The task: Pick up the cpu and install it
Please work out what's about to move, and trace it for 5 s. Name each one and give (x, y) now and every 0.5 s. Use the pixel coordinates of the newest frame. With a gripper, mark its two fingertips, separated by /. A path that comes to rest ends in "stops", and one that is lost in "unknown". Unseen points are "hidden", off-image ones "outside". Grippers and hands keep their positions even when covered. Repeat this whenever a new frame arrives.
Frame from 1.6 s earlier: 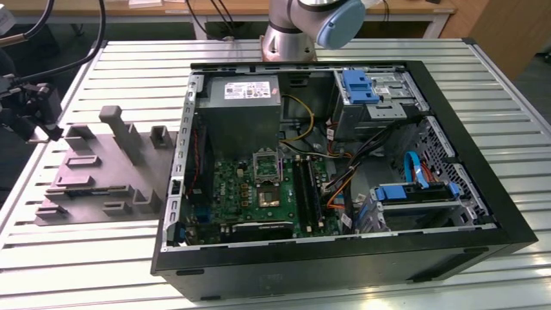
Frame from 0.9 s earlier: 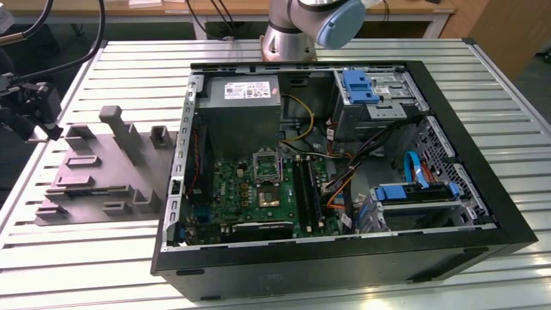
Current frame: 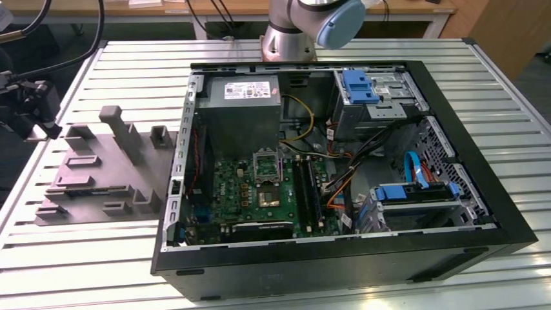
silver square CPU chip: (37, 134) (36, 133) (35, 132) (34, 131) (33, 130) (32, 129) (31, 128) stops

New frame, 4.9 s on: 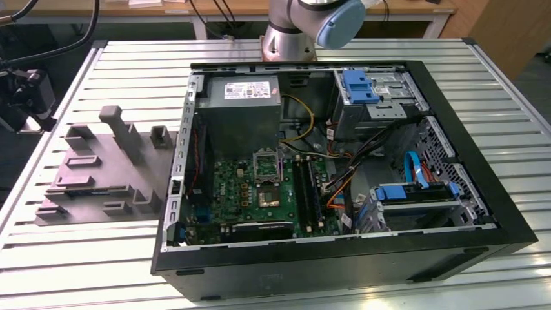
silver square CPU chip: (29, 125) (29, 124) (28, 123) (27, 122) (26, 121) (24, 119) (23, 118) (22, 117) stops
gripper: (51, 132)/(27, 133) (50, 131)/(26, 132) (49, 130)/(25, 130) (48, 129)/(24, 129) (47, 127)/(23, 128) (46, 126)/(22, 127) (45, 125)/(21, 126) (44, 124)/(19, 125) stops

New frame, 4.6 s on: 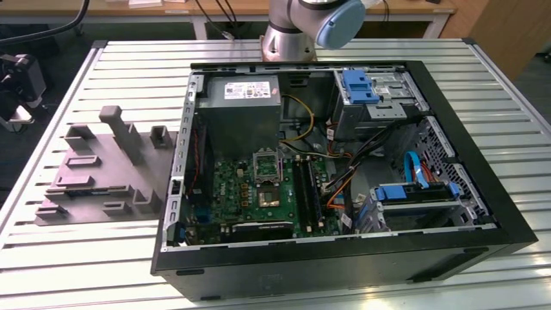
silver square CPU chip: (20, 115) (19, 114) (18, 113) (18, 112) (17, 112) (16, 111) (15, 110) (15, 110) (14, 109) stops
gripper: (42, 122)/(17, 122) (41, 121)/(17, 122) (41, 120)/(16, 121) (40, 120)/(15, 120) (39, 119)/(15, 120) (39, 118)/(14, 119) (38, 118)/(14, 118) (38, 117)/(13, 117) (37, 116)/(11, 116) stops

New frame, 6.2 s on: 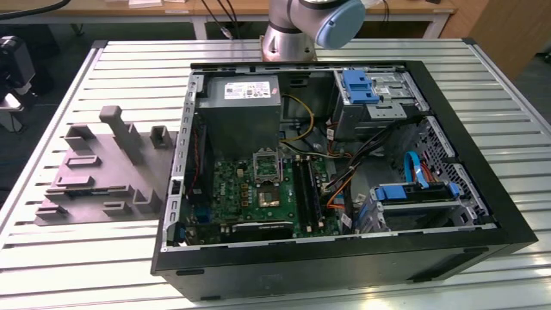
silver square CPU chip: (8, 102) (6, 100) (4, 97) (2, 94) (1, 92) (1, 91) (0, 89) (1, 88) (5, 88) (9, 88) (14, 88)
gripper: (31, 110)/(6, 110) (29, 107)/(4, 108) (27, 105)/(1, 105) (25, 102)/outside (22, 99)/outside (20, 96)/outside (21, 96)/outside (23, 96)/outside (28, 96)/(1, 97) (33, 96)/(6, 96) (37, 95)/(10, 96)

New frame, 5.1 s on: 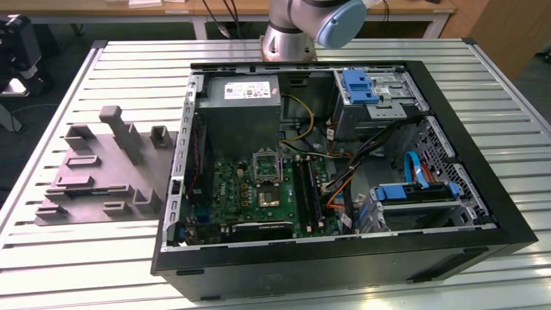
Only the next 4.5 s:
silver square CPU chip: (15, 88) (22, 88) (28, 88) (33, 87) (38, 87) (43, 87) (50, 86) (56, 86) (60, 86) (63, 86)
gripper: (37, 95)/(11, 96) (47, 95)/(20, 96) (49, 95)/(22, 96) (52, 95)/(25, 95) (58, 95)/(32, 95) (65, 94)/(38, 95) (71, 94)/(44, 95) (77, 94)/(51, 94) (83, 93)/(56, 94) (83, 93)/(57, 94)

